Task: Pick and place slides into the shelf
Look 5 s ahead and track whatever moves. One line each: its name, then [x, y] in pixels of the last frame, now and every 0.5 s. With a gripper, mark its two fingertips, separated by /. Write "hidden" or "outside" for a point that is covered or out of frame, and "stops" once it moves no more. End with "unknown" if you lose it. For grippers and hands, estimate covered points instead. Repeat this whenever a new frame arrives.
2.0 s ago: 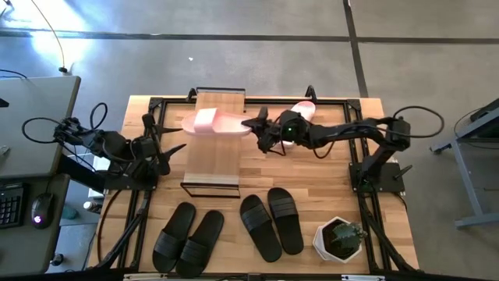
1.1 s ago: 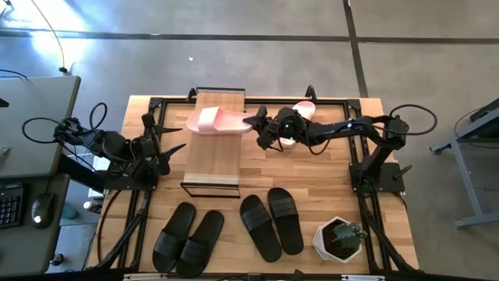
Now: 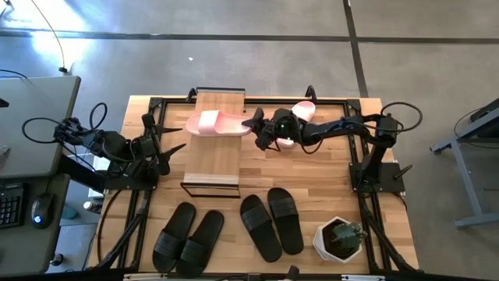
robot's right gripper: [244, 125]/[243, 122] [243, 129]/[241, 124] [245, 128]/[243, 121] [244, 126]/[242, 119] [247, 128]/[245, 121] [253, 128]/[251, 120] [263, 130]/[261, 122] [264, 128]/[264, 127] [260, 128]/[260, 128] [257, 129]/[257, 129] [254, 128]/[254, 128]

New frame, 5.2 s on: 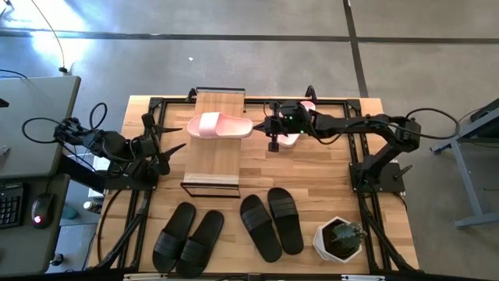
pink slide: [296, 123] [296, 123] [296, 123] [296, 123] [296, 123] [296, 123] [296, 123] [296, 123] [294, 128] [291, 133] [281, 142]
robot's left gripper: [184, 129]/[188, 142] [184, 129]/[188, 142] [184, 130]/[188, 143] [184, 130]/[188, 143] [184, 130]/[188, 143] [184, 130]/[188, 143] [184, 130]/[188, 143] [184, 130]/[188, 143] [185, 134]/[188, 147] [187, 138]/[189, 152] [188, 147]/[188, 161]
robot's right gripper: [253, 128]/[253, 128] [252, 121]/[252, 121] [282, 107]/[282, 106] [294, 115]/[298, 108] [295, 120]/[300, 113] [300, 117]/[304, 111] [302, 116]/[307, 110] [304, 116]/[305, 113] [299, 115]/[299, 115] [290, 110]/[290, 110] [273, 137]/[273, 137]

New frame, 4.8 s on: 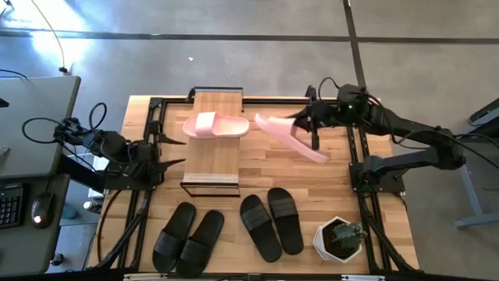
pink slide: [289, 137] [268, 151] [239, 160] [235, 161] [234, 162] [233, 163] [233, 163] [232, 163] [230, 160] [221, 157] [211, 161]
robot's left gripper: [187, 146]/[187, 160] [192, 149]/[192, 163] [193, 150]/[193, 164] [196, 158]/[194, 172] [202, 159]/[200, 174] [207, 162]/[205, 176] [207, 165]/[207, 171] [207, 166]/[207, 168] [207, 160]/[207, 161] [197, 166]/[197, 166] [189, 169]/[189, 169]
robot's right gripper: [283, 123]/[283, 123] [251, 142]/[251, 142] [226, 151]/[226, 151] [223, 151]/[223, 151] [222, 153]/[222, 153] [221, 153]/[221, 153] [222, 153]/[222, 153] [224, 156]/[222, 154] [244, 156]/[238, 148] [254, 145]/[252, 139] [259, 145]/[259, 144]

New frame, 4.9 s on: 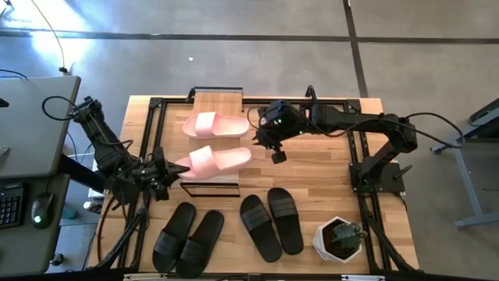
robot's left gripper: [190, 169]/[190, 170] [186, 167]/[186, 168] [184, 166]/[184, 167] [184, 170]/[184, 172] [185, 173]/[184, 174] [185, 173]/[185, 175] [186, 173]/[186, 174] [186, 173]/[186, 174] [188, 175]/[188, 176] [189, 176]/[189, 179] [187, 173]/[186, 180]
robot's right gripper: [256, 145]/[256, 143] [263, 145]/[262, 145] [258, 147]/[257, 143] [248, 153]/[245, 146] [243, 150]/[240, 144] [240, 156]/[237, 150] [239, 160]/[236, 154] [239, 160]/[237, 154] [239, 156]/[238, 154] stops

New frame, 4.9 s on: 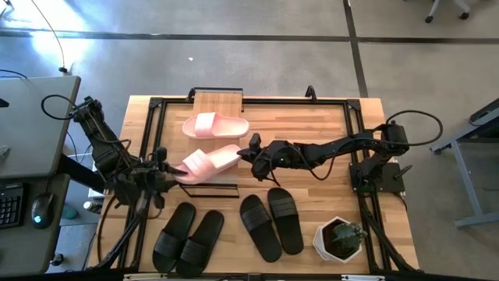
pink slide: [207, 164] [206, 155] [211, 151] [213, 150] [214, 149] stops
robot's left gripper: [188, 174]/[188, 180] [187, 171]/[187, 183] [180, 167]/[180, 179] stops
robot's right gripper: [239, 153]/[238, 152] [238, 150]/[238, 149] [242, 149]/[242, 148] [249, 148]/[249, 147] [246, 150]/[245, 149] [244, 150]/[244, 149] stops

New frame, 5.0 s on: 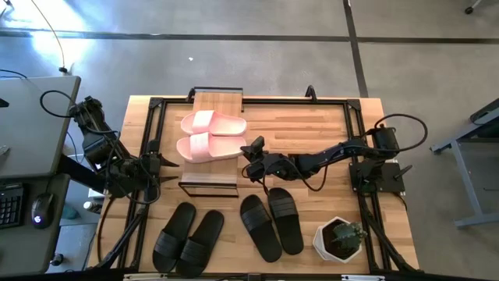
robot's right gripper: [242, 151]/[241, 148] [242, 152]/[241, 145] [244, 151]/[243, 145] [250, 151]/[249, 145] [270, 154]/[272, 147] [279, 181]/[283, 170] [275, 184]/[275, 176] [278, 200]/[277, 192] [280, 217]/[279, 208] [285, 219]/[284, 211] [285, 208]/[285, 201]

